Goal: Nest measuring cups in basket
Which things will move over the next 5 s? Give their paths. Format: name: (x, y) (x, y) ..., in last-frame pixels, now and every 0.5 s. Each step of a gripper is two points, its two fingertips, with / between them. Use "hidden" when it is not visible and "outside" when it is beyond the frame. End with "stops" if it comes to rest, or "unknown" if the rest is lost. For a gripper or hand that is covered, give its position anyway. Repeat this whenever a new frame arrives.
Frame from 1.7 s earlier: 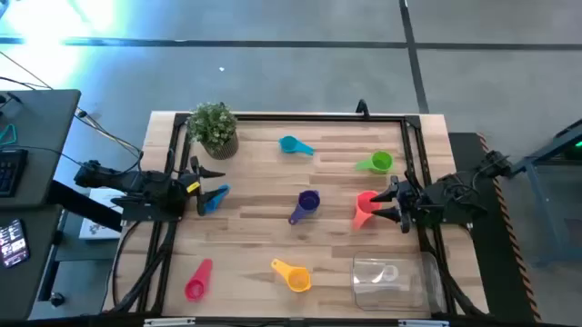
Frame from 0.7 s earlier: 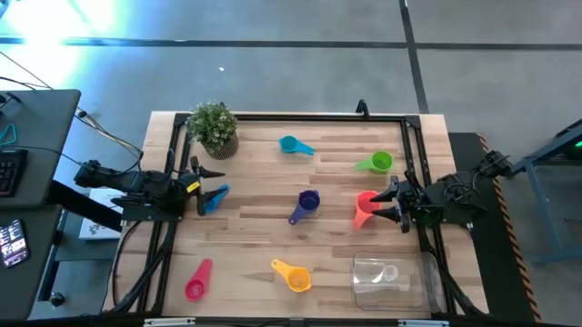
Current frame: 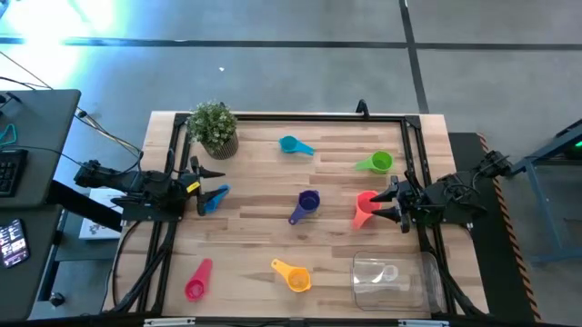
robot's right gripper: (371, 211)/(369, 201) (371, 211)/(369, 201) (371, 211)/(369, 201) (371, 211)/(369, 201) (370, 211)/(369, 200) (370, 209)/(369, 200) (383, 184)/(379, 176) (408, 153)/(402, 147) (396, 141)/(395, 135) (391, 130)/(392, 132) (373, 141)/(375, 142)

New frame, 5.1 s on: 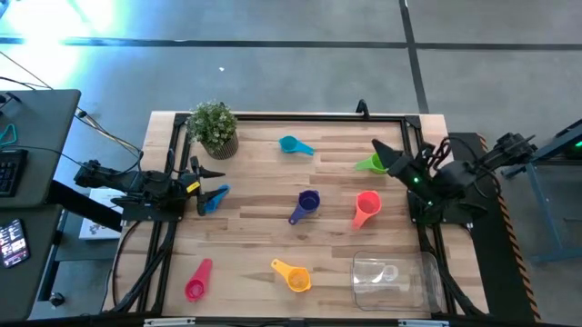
robot's right gripper: (373, 140)/(375, 140) (398, 112)/(405, 110) (409, 112)/(416, 111) (397, 129)/(406, 132) (378, 150)/(390, 153) (377, 156)/(389, 159) (384, 142)/(397, 143) (383, 143)/(394, 138) (376, 139)/(384, 132) (382, 155)/(388, 147) (385, 158)/(391, 150)

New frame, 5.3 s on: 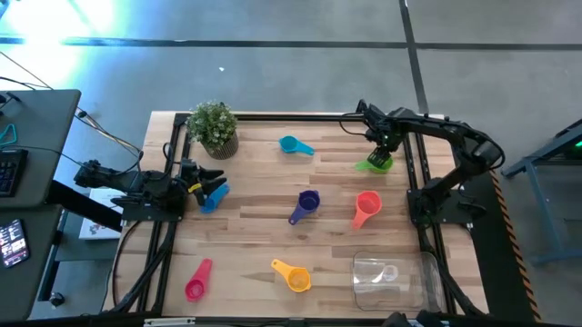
green measuring cup: (376, 163) (376, 163) (374, 173) (372, 184) (368, 199) (366, 206) stops
robot's right gripper: (384, 156)/(387, 151) (385, 156)/(385, 156) (382, 156)/(382, 156) (376, 173)/(376, 173) (370, 189)/(370, 189) (368, 190)/(368, 190) stops

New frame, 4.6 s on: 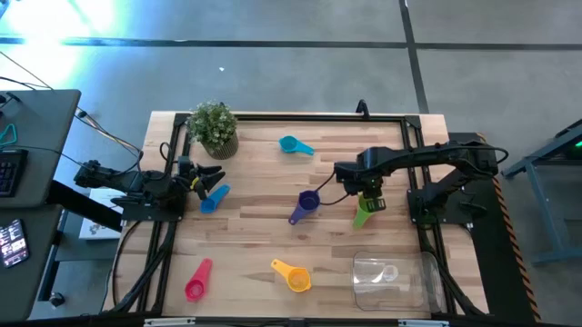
robot's left gripper: (222, 168)/(225, 173) (220, 165)/(224, 170) (219, 159)/(221, 163) (213, 156)/(211, 162) (211, 145)/(211, 156) (233, 144)/(237, 153) (260, 152)/(266, 160) (278, 161)/(286, 166) (289, 172)/(297, 177) (294, 184)/(302, 188) (294, 191)/(303, 195)
robot's right gripper: (370, 193)/(369, 188) (365, 191)/(365, 187) (355, 181)/(357, 177) (333, 162)/(336, 159) (325, 148)/(329, 145) (325, 144)/(329, 141) (326, 139)/(331, 137) (328, 140)/(333, 137) (333, 136)/(337, 133) (337, 132)/(342, 130) (337, 132)/(342, 130)

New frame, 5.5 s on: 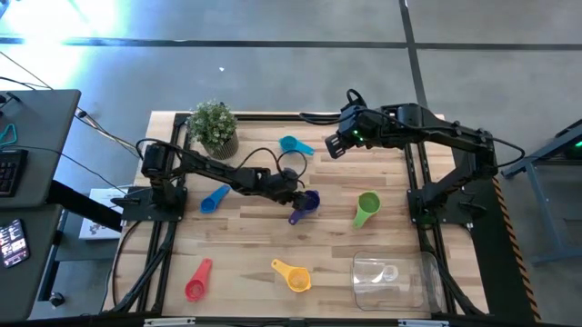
purple measuring cup: (306, 205) (304, 204) (301, 207) (301, 202) (300, 196) stops
robot's left gripper: (298, 198)/(306, 202) (299, 198)/(302, 200) (300, 201)/(300, 201) (299, 196)/(299, 196) (300, 186)/(300, 186) (303, 185)/(303, 185) (304, 186)/(304, 187) (303, 186)/(303, 187) (307, 185)/(307, 186) (307, 186)/(308, 186) (308, 187)/(309, 191)
robot's right gripper: (338, 133)/(343, 130) (339, 133)/(343, 131) (336, 140)/(341, 138) (339, 167)/(344, 165) (346, 196)/(351, 195) (337, 206)/(342, 207) (321, 197)/(326, 198) (314, 191)/(321, 190) stops

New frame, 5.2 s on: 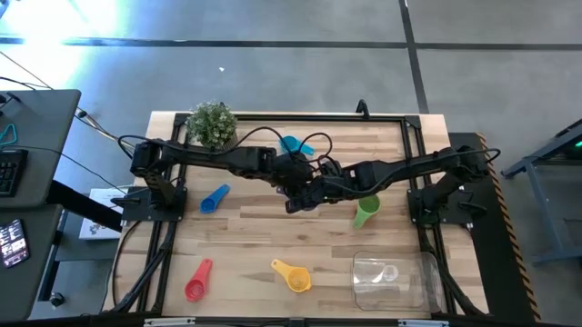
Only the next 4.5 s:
purple measuring cup: (301, 195) (310, 199) (326, 200) (338, 192) (353, 194) (364, 203) (366, 204) stops
robot's right gripper: (317, 192)/(317, 192) (327, 194)/(327, 194) (339, 190)/(339, 190) (347, 174)/(347, 174) (355, 180)/(355, 180) (368, 191)/(368, 191) stops

